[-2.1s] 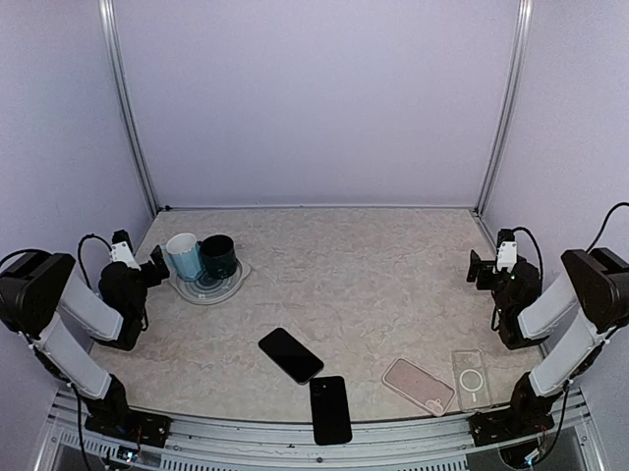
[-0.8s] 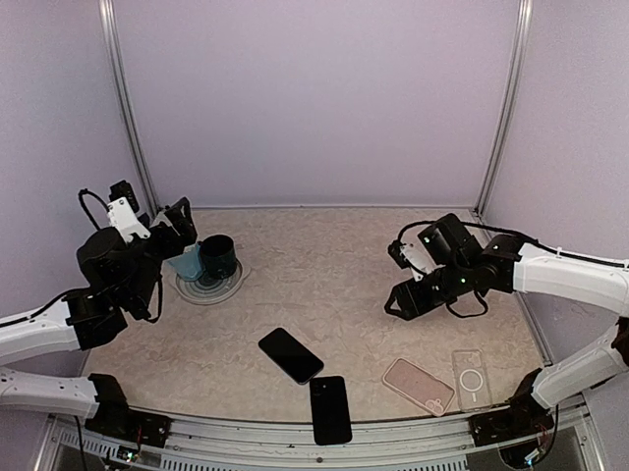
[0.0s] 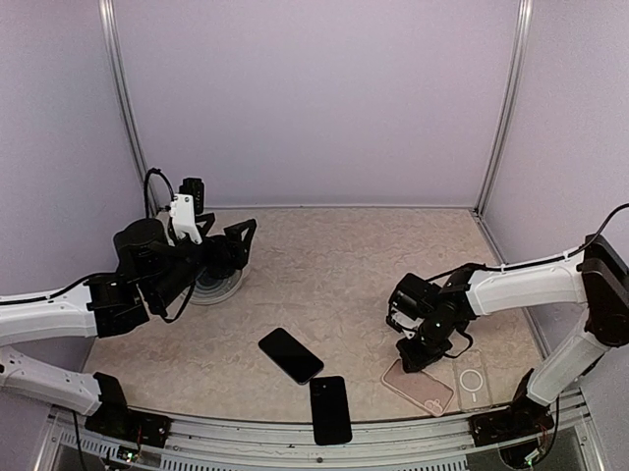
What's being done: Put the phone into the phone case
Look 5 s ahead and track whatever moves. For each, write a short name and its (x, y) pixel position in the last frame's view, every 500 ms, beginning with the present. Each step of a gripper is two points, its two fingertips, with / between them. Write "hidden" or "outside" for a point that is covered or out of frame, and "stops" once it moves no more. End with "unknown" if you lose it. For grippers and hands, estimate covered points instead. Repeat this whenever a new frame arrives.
pink phone case: (418, 387) (374, 316) (377, 332) (383, 355) (387, 354) (387, 354) (387, 354) (386, 343) (388, 328) stops
robot's left gripper: (214, 216)/(254, 222) (204, 210)/(243, 214) (176, 213)/(215, 209) (181, 216)/(220, 212) (228, 256)/(259, 260) (270, 349)/(296, 367) (270, 373)/(294, 392) (254, 348)/(283, 366) (247, 337)/(278, 354) (224, 293)/(260, 296) (219, 293)/(253, 294)
robot's right gripper: (405, 369)/(413, 365) (365, 292)/(365, 292) (347, 332)/(347, 332) (376, 359)/(340, 342) (335, 245)/(361, 207) (402, 334)/(425, 332) (399, 340)/(412, 340) (401, 322)/(405, 322) (379, 278)/(393, 271) (302, 365)/(348, 347) (304, 413)/(349, 399)

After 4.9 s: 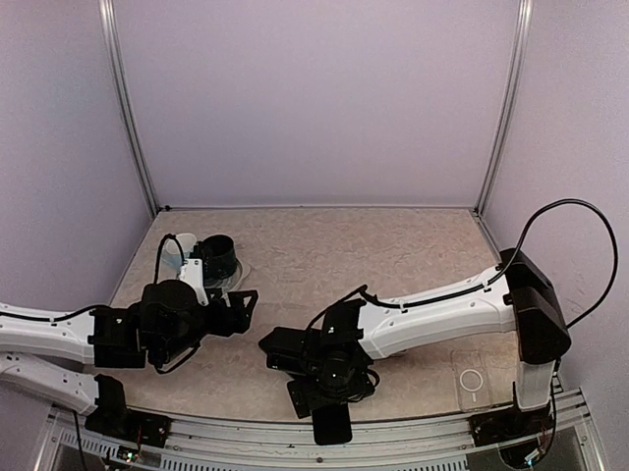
black phone: (330, 410) (334, 410) (342, 395) (347, 374) (350, 329) (344, 305) (341, 312) (340, 316) (341, 314) (340, 311) (344, 315)
robot's left gripper: (221, 292)/(256, 293) (223, 297)/(257, 299) (234, 291)/(270, 298) (266, 288)/(293, 303) (302, 214)/(318, 261) (319, 238)/(306, 286) (321, 256)/(307, 299) (324, 280)/(315, 303) (335, 280)/(324, 301) (327, 295)/(321, 302) (333, 305)/(329, 311)
robot's right gripper: (304, 410)/(350, 395) (320, 416)/(350, 407) (329, 399)/(359, 389) (335, 379)/(359, 368) (340, 336)/(356, 321) (344, 316)/(350, 291) (344, 326)/(343, 301) (344, 331)/(340, 305) (347, 328)/(342, 301) (350, 328)/(345, 301) (352, 332)/(347, 306)

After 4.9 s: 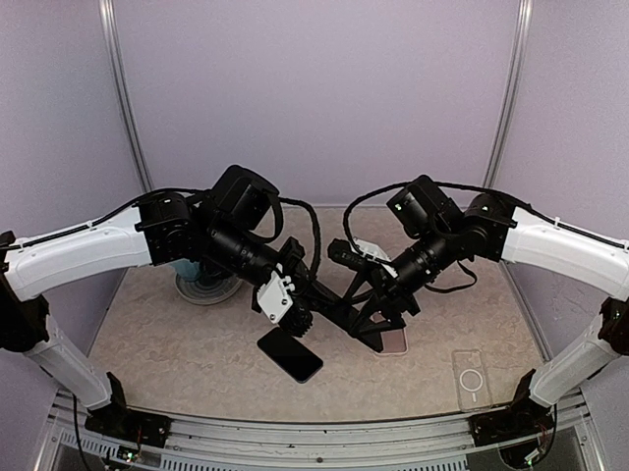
pink phone case: (388, 328) (388, 328) (388, 328) (388, 328) (388, 328) (388, 328) (388, 328) (388, 328) (380, 316) (378, 307) (377, 306)
black phone: (343, 314) (345, 305) (344, 291) (340, 289) (340, 283) (359, 266) (394, 294) (408, 316) (397, 305) (392, 289) (381, 297)
robot's left gripper: (332, 303)/(327, 309) (335, 302)/(331, 308) (332, 278)/(330, 284) (331, 284)/(330, 289) (331, 277)/(330, 283) (336, 242)/(334, 287) (318, 229)/(343, 247) (350, 319)/(366, 346) (347, 328)/(362, 353) (345, 309)/(362, 319) (333, 311)/(353, 307)
robot's right gripper: (350, 330)/(345, 303) (348, 321)/(347, 281) (359, 315)/(367, 279) (347, 306)/(354, 276) (352, 297)/(356, 282) (357, 282)/(358, 280) (391, 290)/(393, 290) (410, 317)/(412, 317) (400, 311)/(402, 311) (392, 289)/(393, 289) (382, 299)/(383, 299)

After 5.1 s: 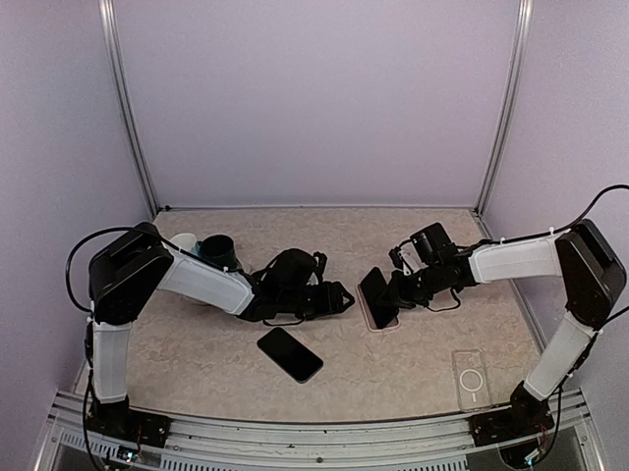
robot's left gripper: (333, 307)/(353, 301) (340, 308)/(359, 299) (352, 311)/(367, 302) (353, 311)/(367, 302) (353, 311)/(367, 302) (353, 310)/(367, 302) (361, 306)/(373, 299) (364, 306)/(374, 300) (362, 305)/(373, 298) (358, 301)/(372, 294) (356, 300)/(371, 295)
robot's right gripper: (380, 301)/(382, 301) (379, 303)/(380, 304) (377, 303)/(378, 304) (375, 308)/(386, 312) (373, 300)/(399, 305) (383, 293)/(404, 294) (393, 296)/(398, 296) (393, 295)/(393, 295) (392, 298)/(392, 298) (390, 294)/(390, 294) (384, 300)/(390, 300)

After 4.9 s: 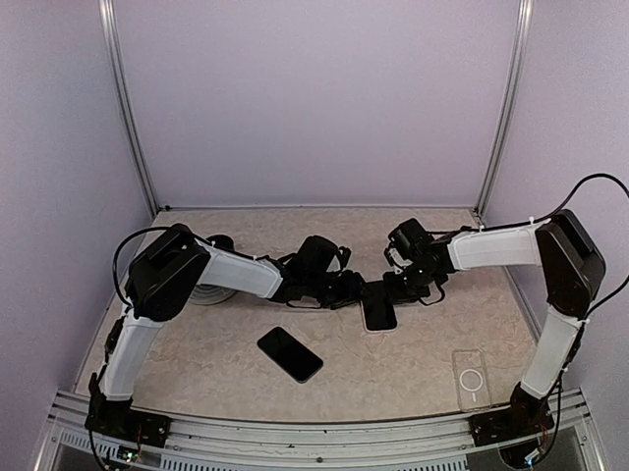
robot's left gripper: (356, 300)/(371, 295) (357, 302)/(371, 297) (356, 304)/(370, 300) (356, 304)/(370, 300) (357, 304)/(370, 300) (356, 304)/(370, 299) (356, 303)/(369, 298) (356, 301)/(369, 297) (354, 301)/(367, 297) (350, 300)/(364, 297) (353, 315)/(366, 318)
robot's right gripper: (387, 300)/(391, 299) (384, 300)/(397, 299) (392, 323)/(395, 323) (392, 324)/(392, 324) (391, 328)/(391, 328) (385, 295)/(390, 294) (383, 289)/(390, 289) (386, 287)/(386, 287) (384, 288)/(384, 288) (381, 284)/(381, 284) (384, 276)/(393, 276)

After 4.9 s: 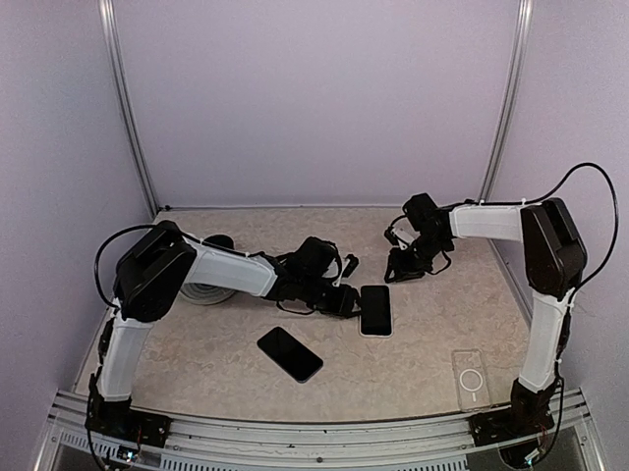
robot's left gripper: (352, 311)/(365, 313) (380, 350)/(387, 360) (361, 339)/(368, 348) (350, 330)/(358, 339) (350, 329)/(358, 337) (346, 325)/(355, 334) (329, 306)/(343, 312) (347, 296)/(362, 301) (359, 299)/(374, 308) (369, 306)/(380, 317) (373, 309)/(382, 320)
robot's right gripper: (386, 280)/(395, 280) (376, 281)/(380, 281) (391, 299)/(392, 299) (381, 262)/(385, 261) (380, 283)/(380, 283) (392, 310)/(392, 310) (392, 287)/(403, 287) (391, 289)/(392, 289) (382, 289)/(382, 289) (384, 288)/(384, 288) (394, 284)/(394, 284)

